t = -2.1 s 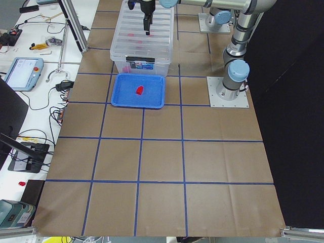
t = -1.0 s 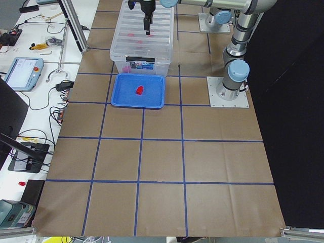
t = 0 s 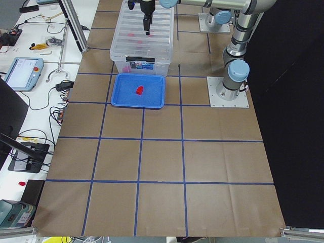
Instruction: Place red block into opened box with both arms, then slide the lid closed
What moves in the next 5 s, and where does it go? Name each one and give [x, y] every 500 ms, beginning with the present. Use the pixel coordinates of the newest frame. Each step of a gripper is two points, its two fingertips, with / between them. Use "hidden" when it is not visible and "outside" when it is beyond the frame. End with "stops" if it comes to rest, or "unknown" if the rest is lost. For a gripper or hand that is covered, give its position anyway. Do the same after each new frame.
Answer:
clear ribbed box lid: [145, 27] [145, 27] [145, 27] [145, 27] [145, 27] [145, 27] [145, 26] [145, 24] [146, 20] [146, 16] [147, 12]
robot's right gripper: outside outside outside outside outside [151, 6]/outside [152, 7]/[153, 1] [152, 5]/outside [152, 2]/outside outside outside

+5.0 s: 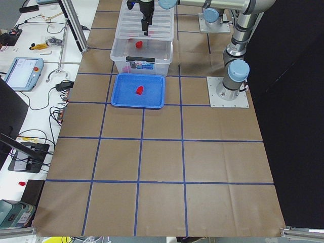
red block: [140, 90] [140, 90] [140, 90] [140, 90] [140, 90] [140, 90] [140, 90] [140, 90] [139, 90] [139, 90] [139, 83]
robot's left gripper: [146, 35]/[150, 25] [144, 36]/[151, 28] [140, 41]/[152, 34] [138, 47]/[152, 42] [136, 58]/[151, 56] [135, 71]/[150, 72] [131, 80]/[145, 82] [129, 87]/[142, 89] [132, 90]/[144, 91] [134, 91]/[143, 92] [136, 86]/[141, 87]

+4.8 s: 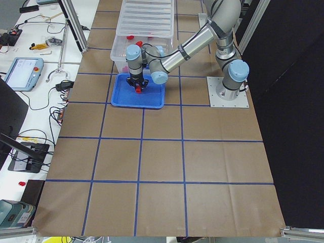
red block: [138, 90] [139, 73] [140, 58] [141, 49] [141, 46] [143, 54] hidden hidden hidden hidden hidden
robot's left gripper: [136, 90]/[141, 91] [136, 74]/[142, 74] [140, 59]/[145, 59] [138, 49]/[143, 48] [139, 47]/[144, 46] [141, 57]/[146, 56] [142, 64]/[147, 63] [137, 59]/[149, 58] [137, 45]/[150, 43] [138, 35]/[152, 31] [142, 37]/[153, 31]

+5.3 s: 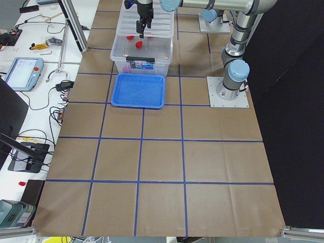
clear ribbed box lid: [147, 10] [147, 10] [147, 10] [147, 11] [146, 14] [146, 17] [145, 21] [145, 24] [145, 26] stops
robot's right gripper: outside outside outside outside outside outside [153, 1]/outside [152, 4]/outside [152, 5]/outside [149, 0]/outside outside

